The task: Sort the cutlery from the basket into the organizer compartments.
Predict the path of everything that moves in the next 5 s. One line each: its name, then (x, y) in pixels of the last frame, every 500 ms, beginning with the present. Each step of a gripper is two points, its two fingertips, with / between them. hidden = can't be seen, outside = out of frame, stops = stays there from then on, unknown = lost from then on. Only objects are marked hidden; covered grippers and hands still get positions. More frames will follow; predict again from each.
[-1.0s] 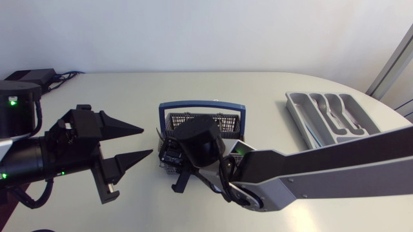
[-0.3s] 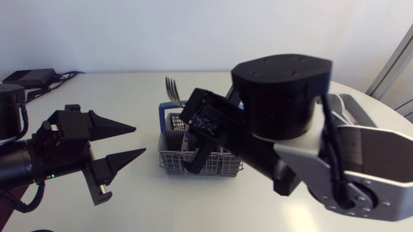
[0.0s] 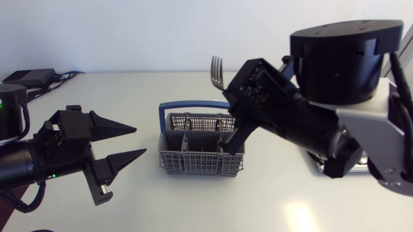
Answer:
metal fork: (228, 99) (313, 90) (343, 101) (350, 103) (350, 105) (342, 107) (337, 113) (336, 114) hidden hidden hidden
robot's left gripper: (138, 135)/(147, 157) (142, 139)/(151, 160) (144, 140)/(153, 162) (148, 142)/(156, 164) (150, 143)/(159, 165) (150, 144)/(158, 167) (148, 144)/(156, 167) (145, 142)/(154, 165) (137, 133)/(148, 152) (151, 149)/(154, 155) (163, 151)/(165, 156)
robot's right gripper: (223, 94)/(223, 94) (310, 89)/(310, 89) (340, 93)/(340, 93) (351, 96)/(351, 96) (349, 100)/(349, 100) (339, 107)/(339, 107) (335, 110)/(337, 109) (335, 98)/(351, 95) (292, 118)/(305, 112) (263, 132)/(263, 131) (248, 140)/(248, 140)

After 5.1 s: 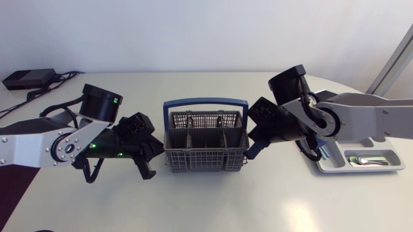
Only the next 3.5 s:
robot's left gripper: (164, 150)/(167, 155) (163, 145)/(165, 149) (163, 144)/(165, 148) (163, 143)/(166, 147) (136, 124)/(142, 132) (103, 112)/(123, 128) (85, 125)/(107, 138) (62, 117)/(90, 133)
robot's right gripper: (247, 137)/(247, 137) (246, 135)/(246, 135) (246, 135)/(246, 135) (250, 134)/(250, 134) (273, 131)/(284, 123) (293, 124)/(322, 106) (315, 125)/(353, 107) (330, 130)/(373, 115)

